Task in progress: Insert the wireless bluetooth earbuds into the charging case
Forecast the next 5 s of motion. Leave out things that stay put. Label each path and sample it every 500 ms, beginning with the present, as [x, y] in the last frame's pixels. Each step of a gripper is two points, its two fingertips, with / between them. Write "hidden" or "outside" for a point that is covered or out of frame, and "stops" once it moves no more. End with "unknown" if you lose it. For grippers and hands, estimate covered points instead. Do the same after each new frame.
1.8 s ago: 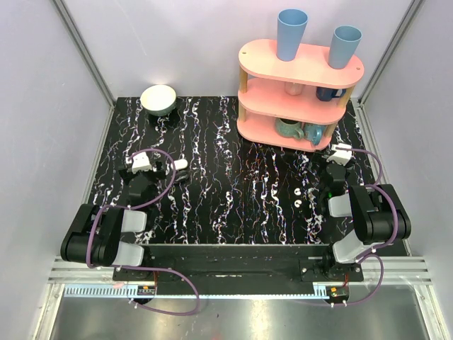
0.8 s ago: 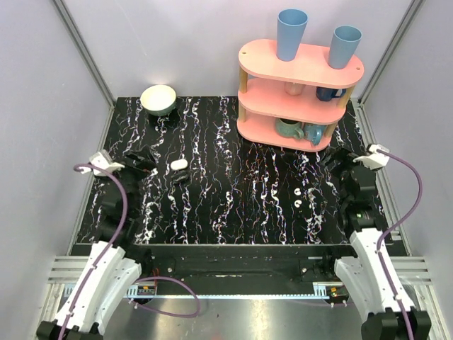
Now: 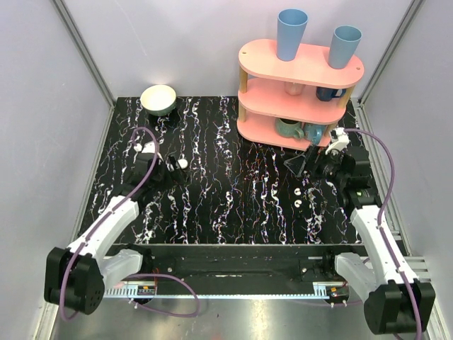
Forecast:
black charging case: [181, 178] [181, 178] [181, 178] [185, 178] [195, 178] [220, 180] stops
left gripper: [172, 159]/[183, 178] [180, 154]/[187, 178] [181, 158]/[186, 178] [185, 163]/[189, 179] [196, 166]/[198, 181] [221, 164]/[221, 185] [190, 152]/[197, 175] [175, 151]/[184, 174] [173, 153]/[182, 176] [178, 153]/[186, 177] [181, 154]/[189, 178]
right gripper: [285, 164]/[309, 149] [282, 165]/[305, 149] [281, 164]/[304, 148] [280, 163]/[304, 147] [279, 164]/[302, 148] [270, 173]/[289, 151] [245, 175]/[255, 148] [226, 176]/[238, 147] [217, 179]/[231, 148] [216, 180]/[230, 152] [214, 182]/[229, 155]

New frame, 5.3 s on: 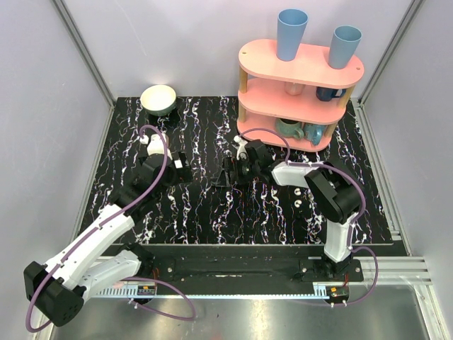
black charging case: [220, 182] [219, 181] [221, 183] [225, 183] [227, 180] [227, 175] [229, 179] [234, 176] stops
left gripper: [181, 154]/[189, 178] [181, 156]/[188, 180] [179, 159]/[187, 184] [178, 163]/[186, 187] [183, 165]/[190, 185] [199, 170]/[203, 180] [226, 176]/[223, 184] [235, 176]/[233, 184] [238, 176]/[237, 183] stops
right gripper: [214, 184]/[226, 160] [235, 190]/[223, 170] [237, 190]/[217, 176] [236, 189]/[220, 180] [234, 184]/[221, 178] [233, 180]/[223, 173] [230, 183]/[228, 176] [235, 181]/[233, 173] stops

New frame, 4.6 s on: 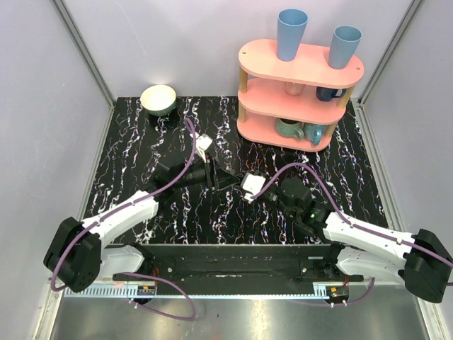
black charging case: [236, 176] [236, 177] [237, 177] [230, 177] [221, 181] [220, 181] [220, 177] [218, 178] [217, 180] [217, 181] [220, 182]
left gripper: [241, 177]/[239, 182] [241, 178]/[240, 182] [241, 177]/[240, 181] [233, 178]/[233, 184] [225, 181]/[225, 188] [223, 181]/[223, 189] [223, 177]/[221, 187] [221, 180]/[222, 188] [220, 182]/[221, 190] stops
right gripper: [238, 181]/[236, 173] [239, 181]/[236, 174] [239, 181]/[237, 173] [239, 181]/[247, 165] [237, 179]/[255, 158] [228, 179]/[246, 164] [222, 182]/[239, 168] [217, 178]/[239, 164] [214, 177]/[239, 162] [215, 183]/[234, 167] [215, 187]/[230, 172]

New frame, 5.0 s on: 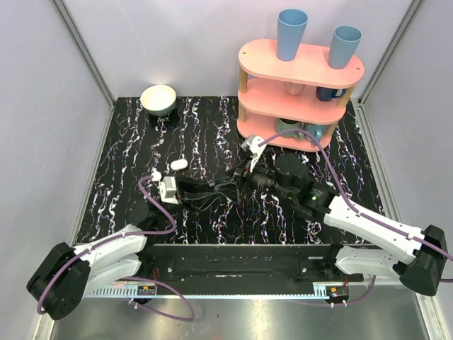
black charging case: [220, 183] [222, 186] [222, 187] [222, 185] [223, 185] [223, 186] [223, 187] [225, 187] [222, 186] [215, 185] [209, 184]
left gripper: [222, 184]/[222, 193] [226, 188]/[226, 197] [226, 188]/[227, 198] [226, 187]/[227, 197] [227, 187]/[228, 197] [228, 187]/[229, 199] [228, 189]/[230, 200] [229, 188]/[230, 198] [227, 187]/[227, 197] [220, 185]/[220, 195] [214, 183]/[214, 193]
right gripper: [214, 187]/[229, 172] [214, 185]/[223, 176] [217, 186]/[224, 178] [217, 185]/[224, 177] [217, 184]/[225, 177] [217, 185]/[226, 178] [218, 186]/[226, 178] [220, 188]/[228, 172] [237, 190]/[245, 172] [268, 192]/[275, 177] [299, 194]/[305, 183]

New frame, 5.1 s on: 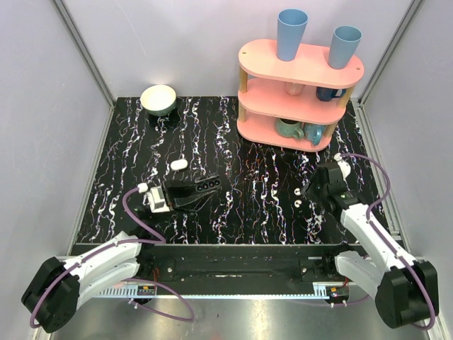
black charging case: [208, 184] [209, 184] [209, 185] [210, 185] [211, 186] [212, 186] [212, 186] [212, 186] [213, 186] [220, 188] [226, 189]
black earbud: hidden hidden hidden hidden hidden hidden hidden [294, 168] [284, 156] [269, 170] [247, 188]
left gripper: [214, 183]/[213, 193] [214, 183]/[214, 194] [215, 183]/[214, 194] [216, 184]/[215, 195] [217, 184]/[216, 195] [217, 184]/[217, 195] [217, 184]/[217, 195] [217, 184]/[217, 195] [220, 185]/[219, 195] [225, 187]/[226, 197] [230, 189]/[231, 198]
right gripper: [302, 194]/[308, 183] [302, 192]/[309, 183] [303, 190]/[309, 183] [304, 190]/[309, 184] [306, 190]/[308, 186] [305, 190]/[307, 186] [305, 189]/[307, 186] [296, 172]/[296, 168] [283, 157]/[284, 153] [269, 171]/[270, 168] [247, 190]/[247, 186]

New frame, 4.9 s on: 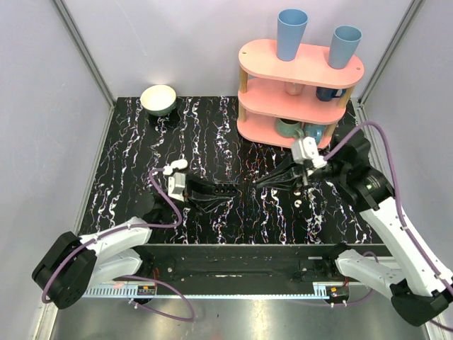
black earbud: [253, 185] [229, 197] hidden hidden hidden hidden hidden hidden hidden [224, 184] [219, 183]
left gripper: [230, 188]/[231, 198] [230, 189]/[230, 199] [231, 189]/[231, 200] [230, 190]/[230, 202] [230, 192]/[229, 204] [229, 193]/[229, 205] [230, 192]/[229, 205] [230, 191]/[229, 205] [231, 189]/[231, 200] [229, 183]/[229, 192] [225, 181]/[225, 191]
right gripper: [253, 186]/[253, 183] [229, 199]/[229, 195] [225, 194]/[225, 191] [224, 194]/[224, 191] [223, 194]/[223, 191] [222, 194]/[222, 190] [222, 193]/[222, 190] [222, 193]/[222, 189] [227, 189]/[232, 177] [256, 163]/[274, 142] [294, 169]/[301, 144]

